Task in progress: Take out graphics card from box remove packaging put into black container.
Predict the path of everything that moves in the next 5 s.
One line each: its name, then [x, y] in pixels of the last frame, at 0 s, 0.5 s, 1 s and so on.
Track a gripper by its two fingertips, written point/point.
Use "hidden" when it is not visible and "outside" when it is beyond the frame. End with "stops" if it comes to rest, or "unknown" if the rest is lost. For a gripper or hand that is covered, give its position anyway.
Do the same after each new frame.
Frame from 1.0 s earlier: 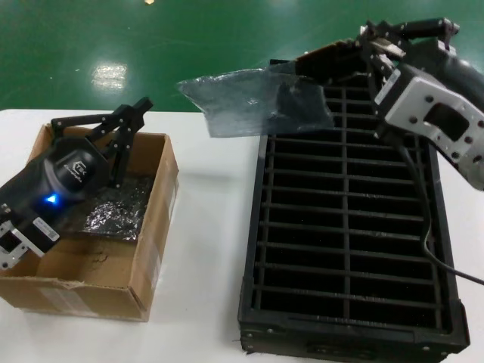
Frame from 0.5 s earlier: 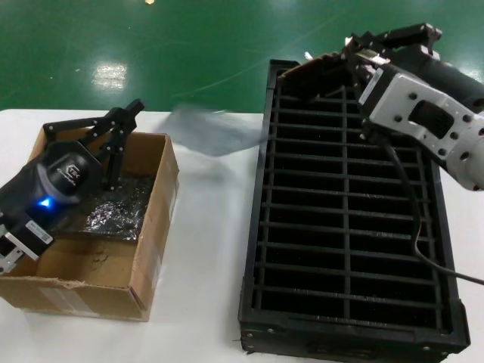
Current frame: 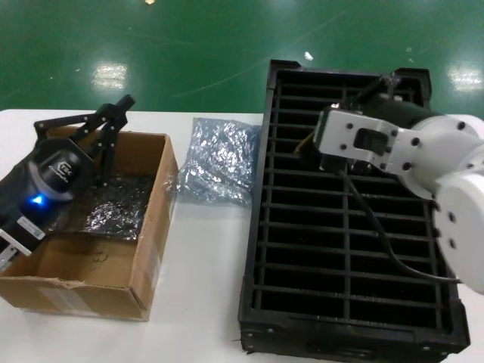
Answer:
graphics card: [329, 141] [331, 174] [324, 175] [325, 177] [325, 179] [323, 184] [322, 187] [322, 189] stops
robot's left gripper: [125, 102]/[128, 106] [118, 102]/[122, 106] [110, 98]/[114, 102] [104, 98]/[109, 102] [102, 100]/[106, 104] [100, 102]/[104, 106] [100, 102]/[104, 106] [99, 101]/[103, 105] [93, 95]/[98, 99] outside outside
robot's right gripper: [337, 115]/[339, 106] [329, 147]/[330, 138] [320, 148]/[322, 140] [324, 147]/[325, 139] [322, 150]/[324, 142] [309, 164]/[310, 157] [307, 168]/[308, 157] [304, 172]/[306, 152] [306, 168]/[314, 123] [324, 79]/[364, 8] [311, 82]/[364, 6]

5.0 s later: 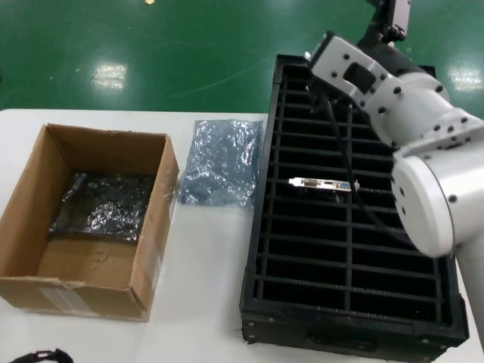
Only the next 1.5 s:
robot's left gripper: outside outside/[37, 49] [14, 101]/[86, 112] [33, 154]/[117, 165]
robot's right gripper: [311, 82]/[364, 6] [285, 131]/[340, 64] [286, 160]/[350, 103] [318, 179]/[392, 138]

